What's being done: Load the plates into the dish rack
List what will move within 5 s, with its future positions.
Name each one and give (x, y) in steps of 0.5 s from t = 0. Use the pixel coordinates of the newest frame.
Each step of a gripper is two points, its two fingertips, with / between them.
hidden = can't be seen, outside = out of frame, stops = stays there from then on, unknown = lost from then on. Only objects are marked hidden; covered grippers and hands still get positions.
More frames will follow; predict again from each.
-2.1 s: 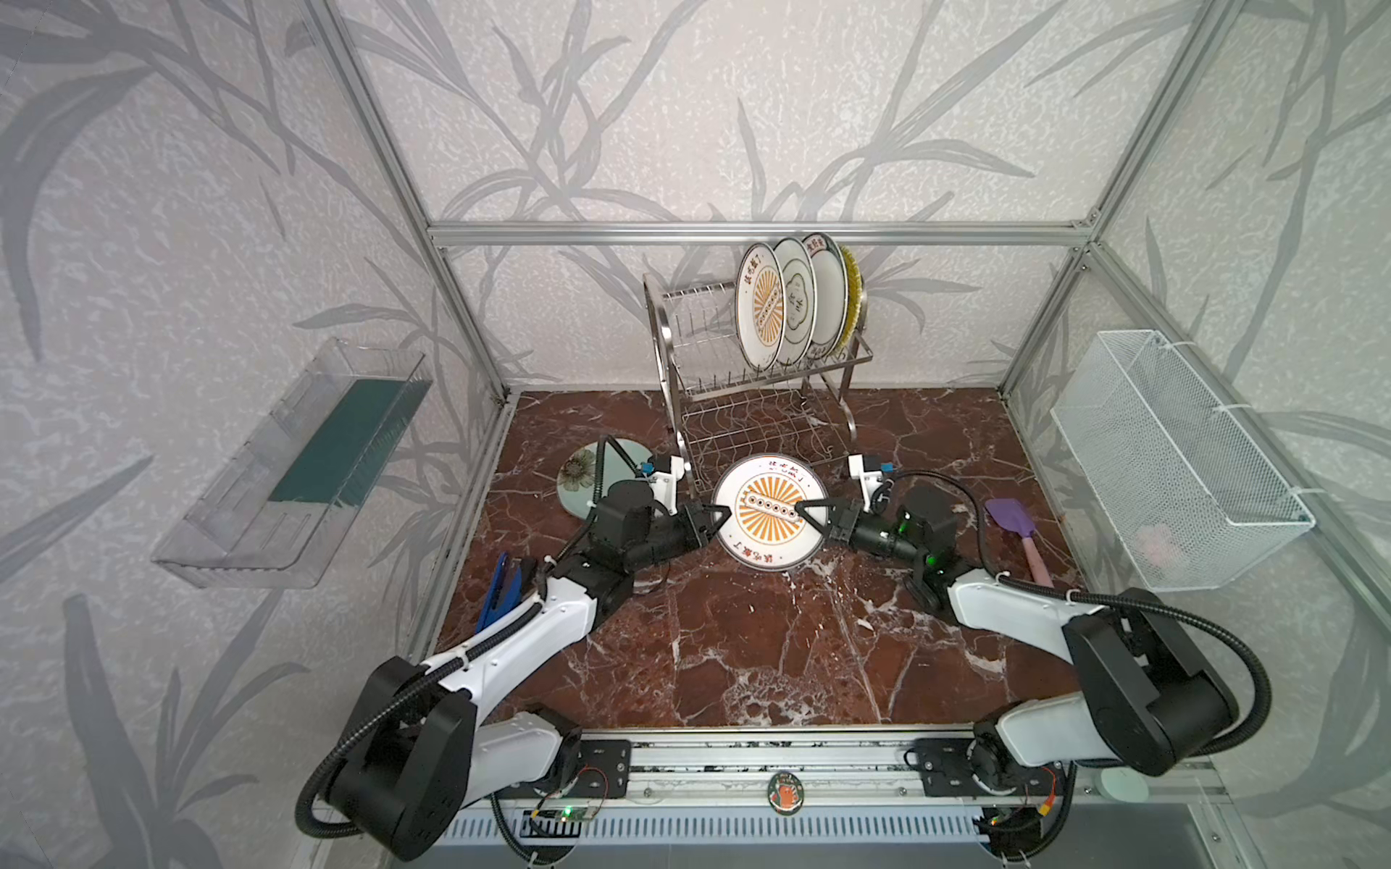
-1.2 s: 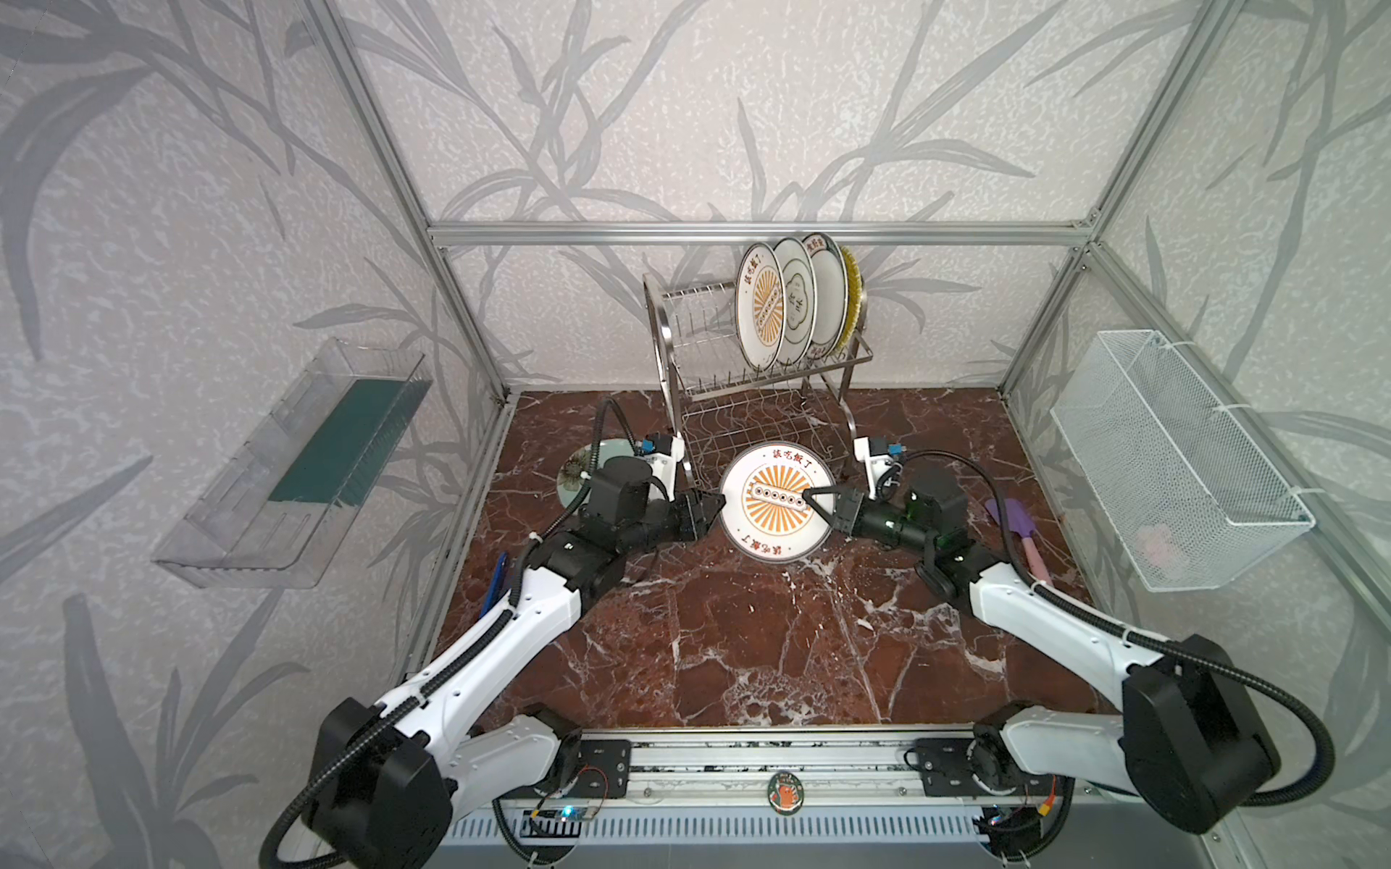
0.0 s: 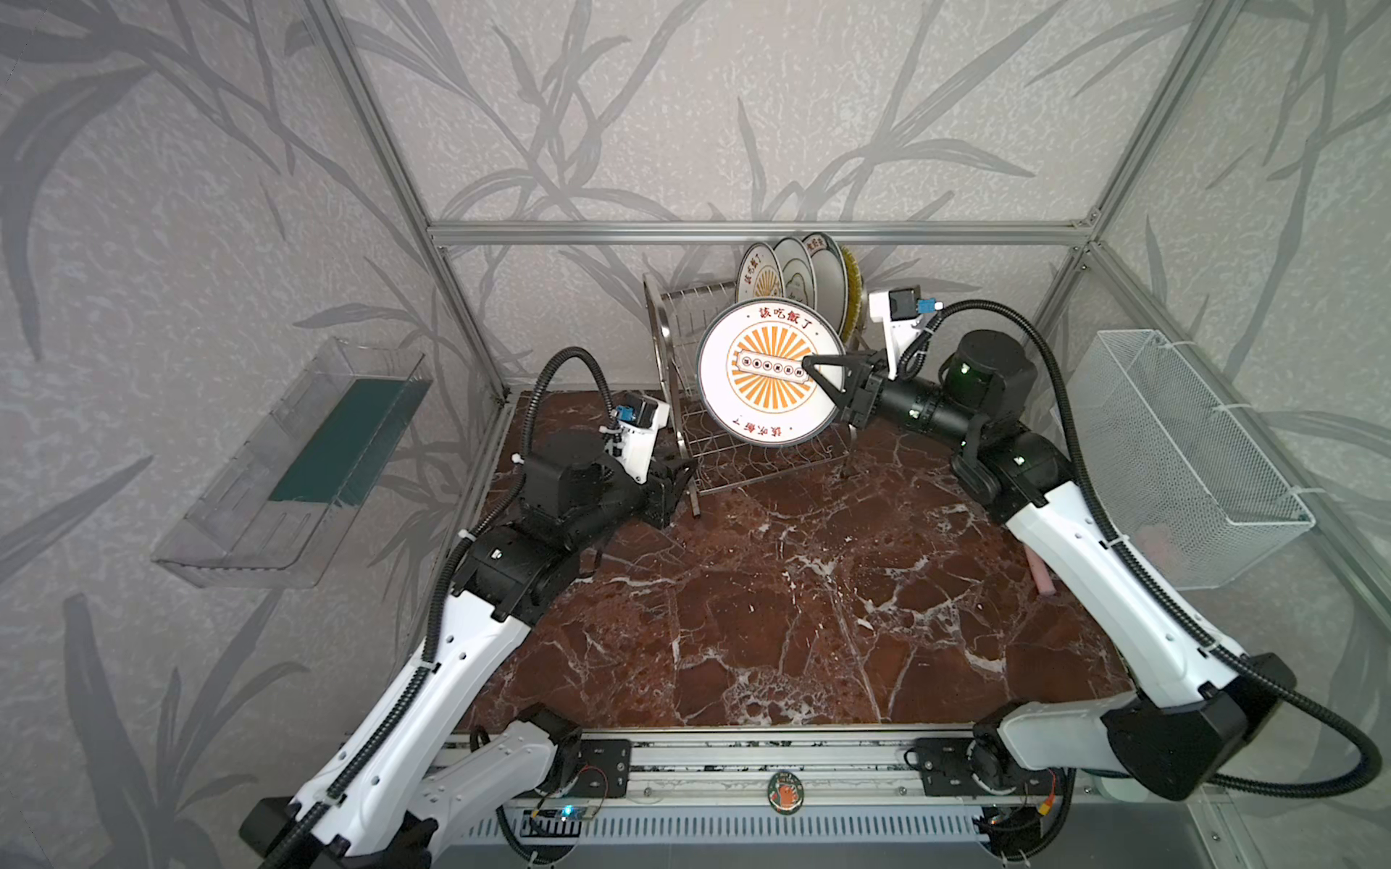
white plate with orange sunburst: (772, 371) (759, 323) (744, 299) (727, 289) (711, 280) (704, 287) (706, 298) (704, 313) (708, 316) (715, 317) (724, 318)
robot's left gripper: (678, 454)/(696, 463) (661, 454)/(679, 463) (658, 457)/(675, 466) (650, 459)/(667, 468) stops
robot's right gripper: (803, 362)/(806, 360) (793, 305)/(797, 302) (760, 303)/(766, 301) (744, 272)/(750, 271) (735, 276)/(741, 275) (729, 280)/(735, 279) (729, 289)/(735, 288) (727, 307)/(732, 306) (730, 313)/(735, 312) (734, 316)/(745, 314) (720, 319)/(755, 311)

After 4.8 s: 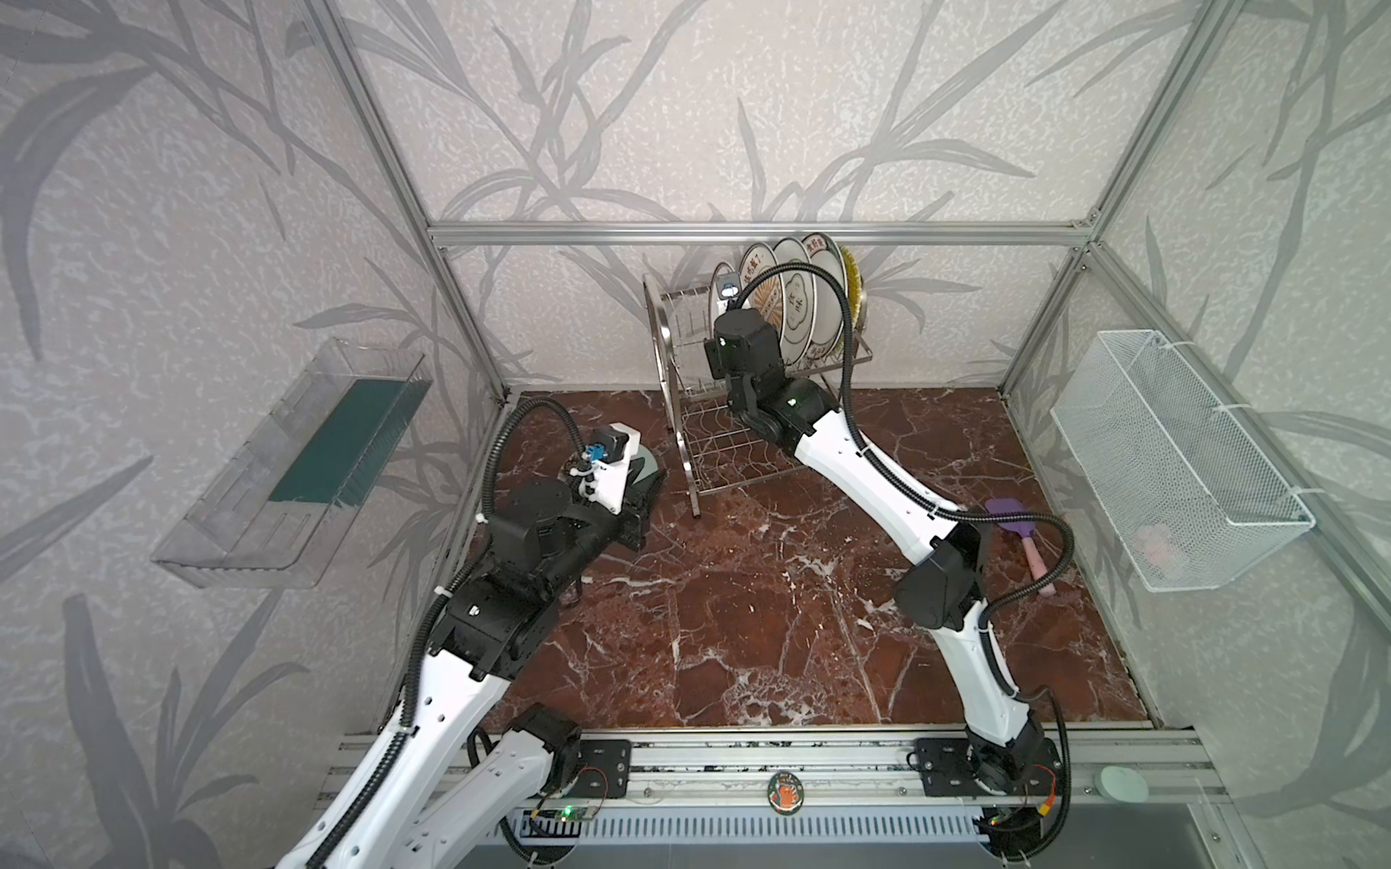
robot's left gripper: (648, 463)/(664, 471) (649, 462)/(667, 471) (643, 458)/(663, 465) (636, 452)/(659, 456) (634, 448)/(658, 448) (592, 470)/(614, 460) (564, 504)/(580, 488) (562, 515)/(574, 499) (577, 525)/(586, 510) (578, 521)/(586, 507) (580, 514)/(585, 503)
robot's right gripper: (730, 321)/(749, 317) (714, 304)/(758, 294) (724, 300)/(776, 277) (795, 355)/(845, 335) (806, 460)/(843, 447) (830, 498)/(863, 493) (835, 504)/(868, 501) (838, 507)/(870, 505) (845, 510)/(877, 509) (849, 507)/(881, 507) (857, 508)/(890, 509)

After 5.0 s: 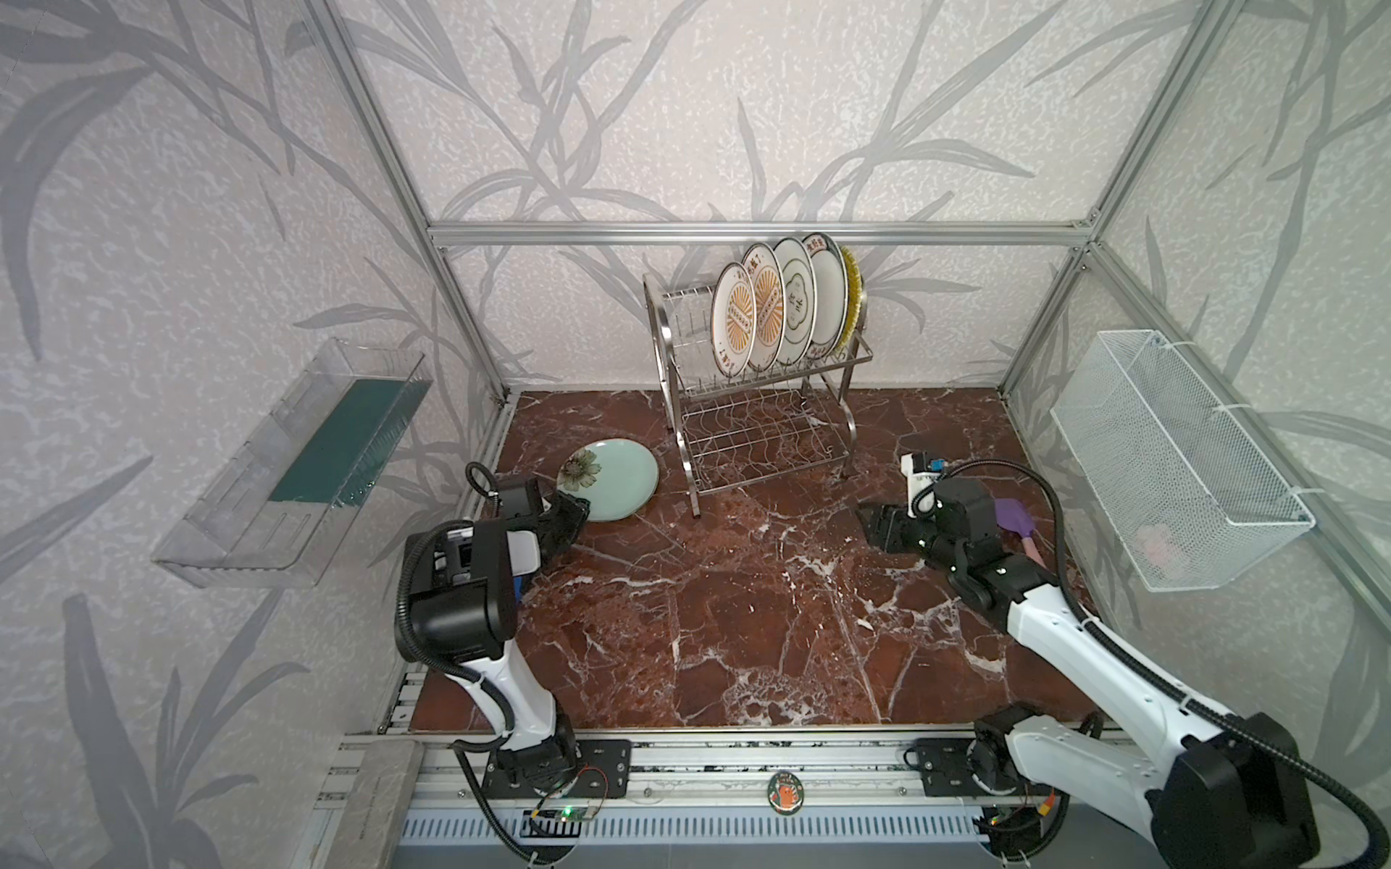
pale green plate with flower: (606, 478) (609, 478) (611, 478) (611, 478) (612, 476) (612, 478) (610, 483) (609, 494) (609, 496) (611, 501) (619, 507)

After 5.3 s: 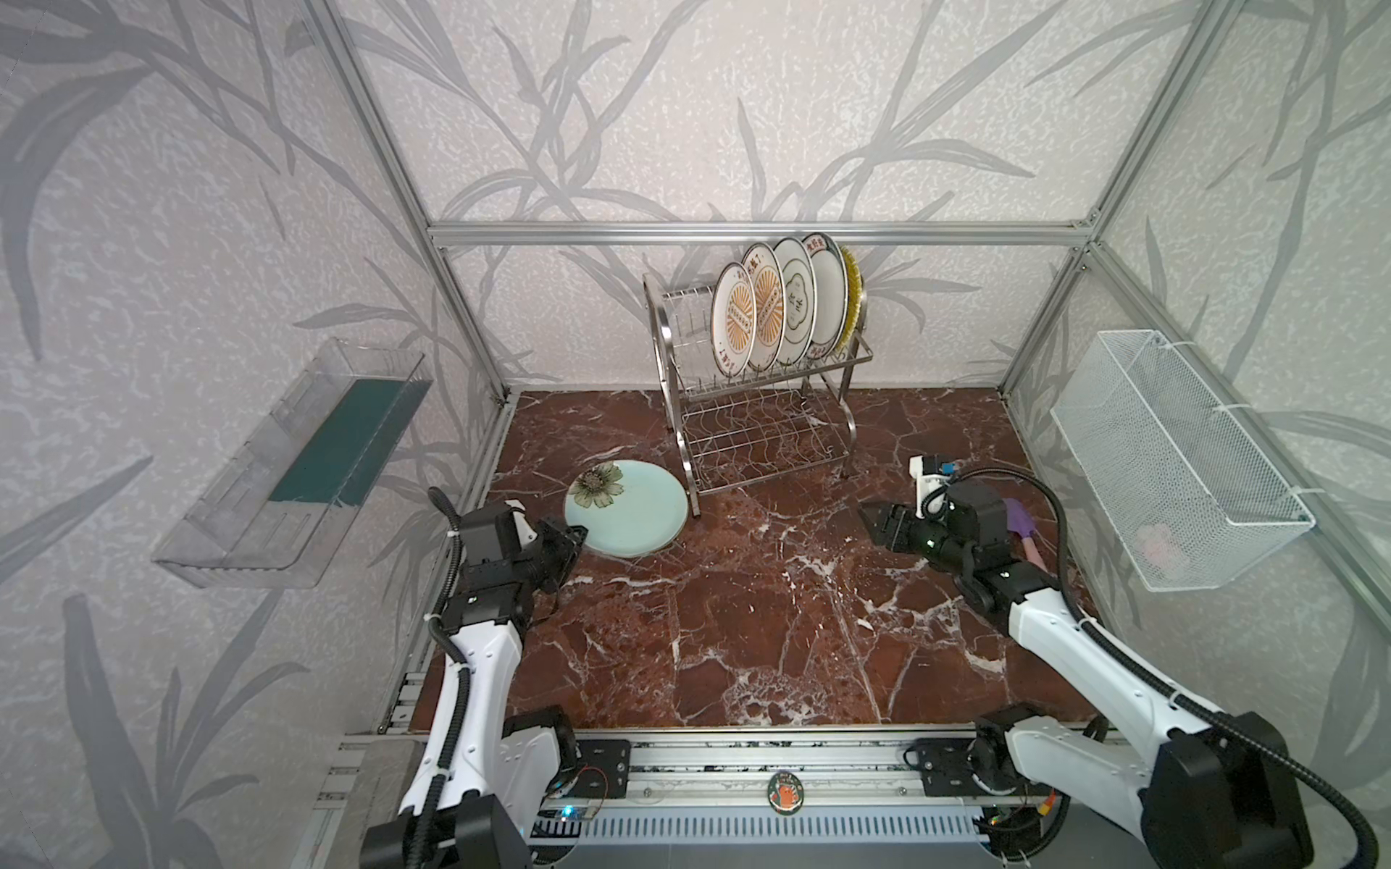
pale green plate with flower: (626, 508) (635, 508) (656, 502) (700, 511) (738, 512) (764, 511) (779, 512) stops
robot's left gripper: (585, 530)/(586, 529) (593, 530)/(593, 529) (609, 518)/(609, 518) (649, 516)/(649, 516) (687, 516)/(687, 515) (717, 514)/(717, 514) (729, 512)/(730, 512) stops
robot's right gripper: (859, 507)/(887, 511) (858, 505)/(885, 509) (856, 504)/(883, 508) (848, 500)/(871, 505) (839, 504)/(859, 509) (831, 500)/(849, 507) (821, 503)/(837, 509) (817, 503)/(828, 508) (816, 500)/(822, 504) stops

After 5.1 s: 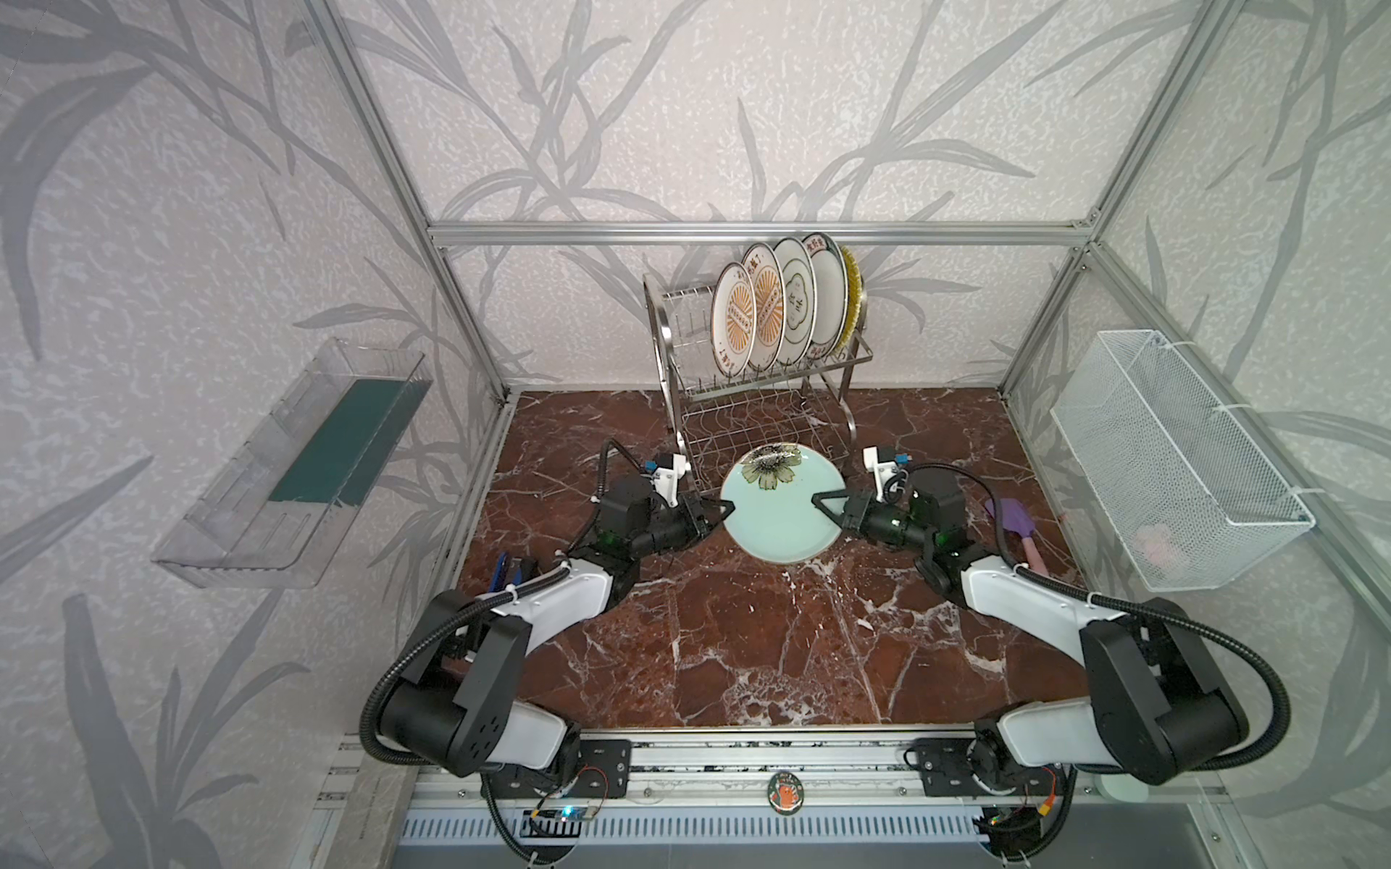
pale green plate with flower: (782, 502) (780, 506) (780, 515) (785, 524) (787, 523) (786, 512) (781, 493) (777, 448) (762, 395) (745, 341) (728, 306)
robot's left gripper: (734, 507)/(734, 507) (729, 512)/(733, 509) (719, 515)/(733, 507) (706, 508)/(724, 501) (699, 484)/(722, 481) (688, 453)/(714, 453) (677, 448)/(705, 452) (663, 447)/(691, 452) (651, 447)/(681, 453) (636, 449)/(666, 455) (631, 449)/(662, 457)
robot's right gripper: (812, 500)/(815, 502) (810, 502)/(813, 505) (811, 509)/(814, 512) (815, 517)/(819, 520) (819, 516)/(823, 519) (818, 500)/(821, 502) (813, 482)/(817, 482) (814, 435)/(818, 434) (795, 391)/(801, 390) (783, 330)/(790, 329) (768, 292)/(778, 290)

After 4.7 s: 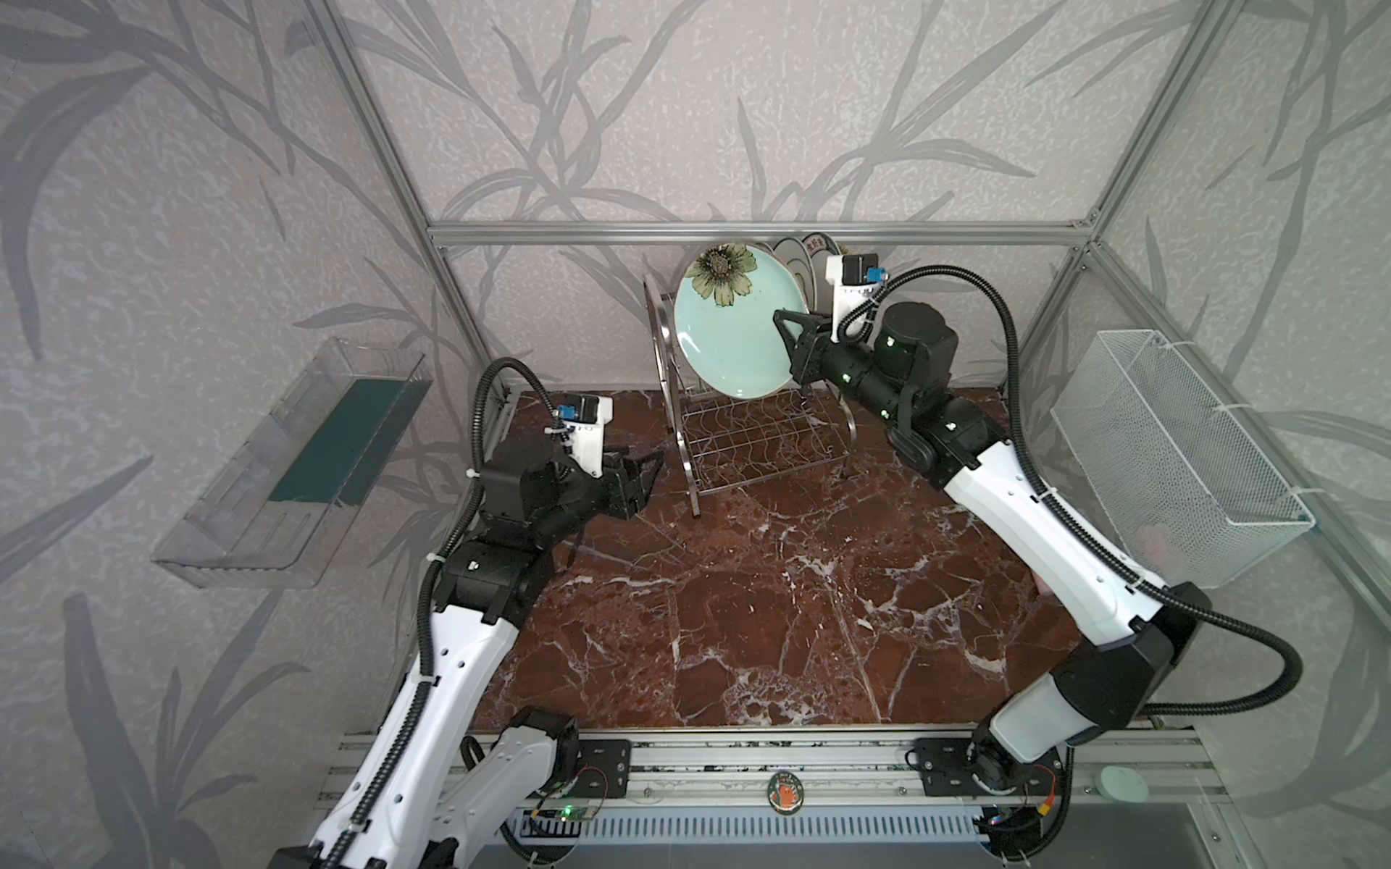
pale green plate with flower: (741, 319) (719, 298) (699, 283) (692, 284) (694, 299) (689, 306) (688, 313) (688, 318) stops
robot's right gripper: (776, 314)/(784, 312) (760, 282)/(770, 280) (715, 268)/(726, 266) (722, 270)/(733, 268) (716, 290)/(726, 288) (713, 292)/(723, 291) (711, 299)/(721, 298) (710, 305)/(720, 304) (709, 306)/(719, 305) (699, 301)/(724, 299) (686, 294)/(730, 289)

